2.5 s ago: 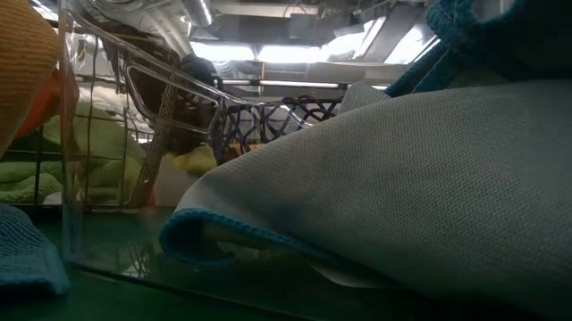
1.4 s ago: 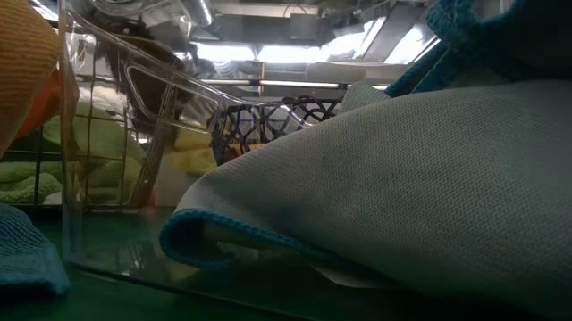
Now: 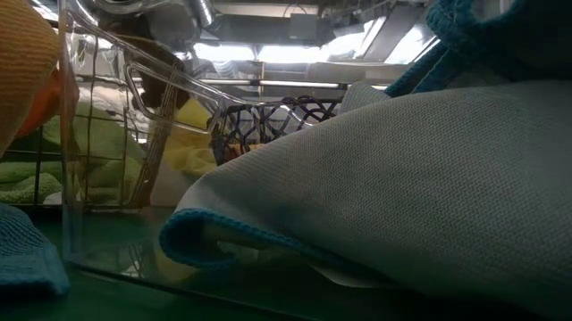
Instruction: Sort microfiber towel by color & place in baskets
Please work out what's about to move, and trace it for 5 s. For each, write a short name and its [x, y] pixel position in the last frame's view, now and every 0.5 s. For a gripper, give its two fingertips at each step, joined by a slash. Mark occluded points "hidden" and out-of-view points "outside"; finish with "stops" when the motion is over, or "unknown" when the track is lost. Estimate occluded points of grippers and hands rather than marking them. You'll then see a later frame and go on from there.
yellow towel: [190, 141] [190, 149] [190, 156] [191, 159] stops
left gripper: [177, 111]/[195, 102] [173, 120]/[193, 113] [169, 130]/[192, 124] [172, 130]/[195, 126] [177, 127]/[200, 125] [182, 125]/[206, 125] [161, 123]/[182, 121] [147, 138]/[170, 134] [139, 150]/[163, 146] [136, 155]/[159, 152] [136, 154]/[155, 152]

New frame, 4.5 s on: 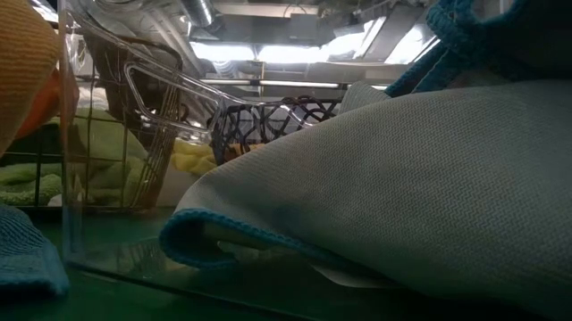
pink towel: hidden hidden [149, 143] [171, 108] [200, 54] [239, 28] [261, 23] [317, 19] [397, 15] [476, 11] [506, 12]
left gripper: [136, 155]/[159, 152] [136, 154]/[155, 152] [140, 137]/[156, 134] [163, 78]/[177, 75] [186, 21]/[200, 18] outside outside outside outside outside outside

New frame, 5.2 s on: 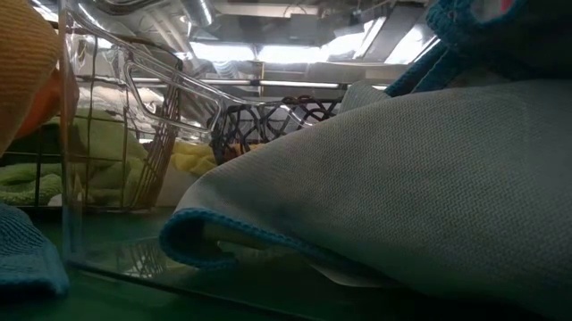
orange towel: [27, 76] [27, 76] [27, 76] [27, 76] [27, 76] [27, 76] [27, 76] [27, 76] [27, 76] [33, 91] [40, 102]

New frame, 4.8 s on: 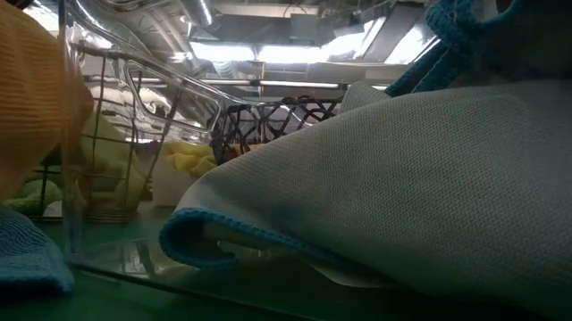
orange towel: [38, 103] [43, 101] [49, 81] [54, 52] hidden hidden [318, 75] [316, 103] [306, 126] [292, 139] [286, 144]
wire basket with green towels: [80, 132] [83, 133] [83, 132] [80, 130] [80, 130] [79, 129] [76, 124] [73, 121] [75, 122] stops
left gripper: outside outside outside outside outside outside [304, 42]/[315, 32] [309, 75]/[321, 61] [314, 72]/[324, 59] outside outside

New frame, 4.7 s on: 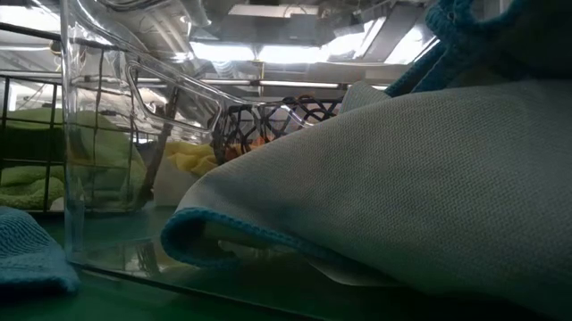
orange towel: hidden hidden hidden hidden [418, 16] [365, 44] [336, 86] [341, 104] [344, 100] [347, 93] [347, 93]
right gripper: outside outside outside outside outside outside [359, 62]/[373, 70] [356, 63]/[372, 74] [354, 47]/[371, 62] [356, 24]/[372, 43] [386, 63]/[403, 77]

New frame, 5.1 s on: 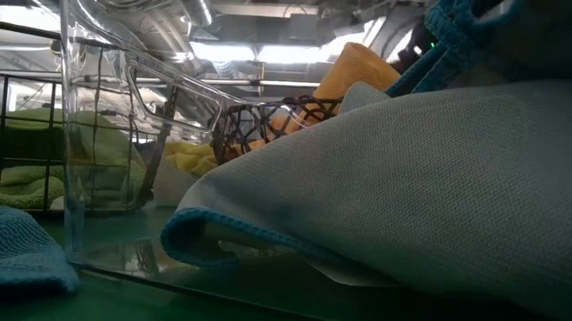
orange towel: [347, 93] [347, 93] [347, 92] [355, 89] [362, 89] [357, 91] stops
clear plastic bin with grey towels: [322, 174] [322, 174] [320, 174] [310, 174] [302, 175] stops
right gripper: [391, 71]/[409, 84] [396, 99]/[415, 108] [400, 121]/[420, 128] [401, 126]/[420, 131] [403, 126]/[419, 131] [403, 118]/[417, 122] [401, 93]/[413, 98] [399, 73]/[411, 77] outside outside outside

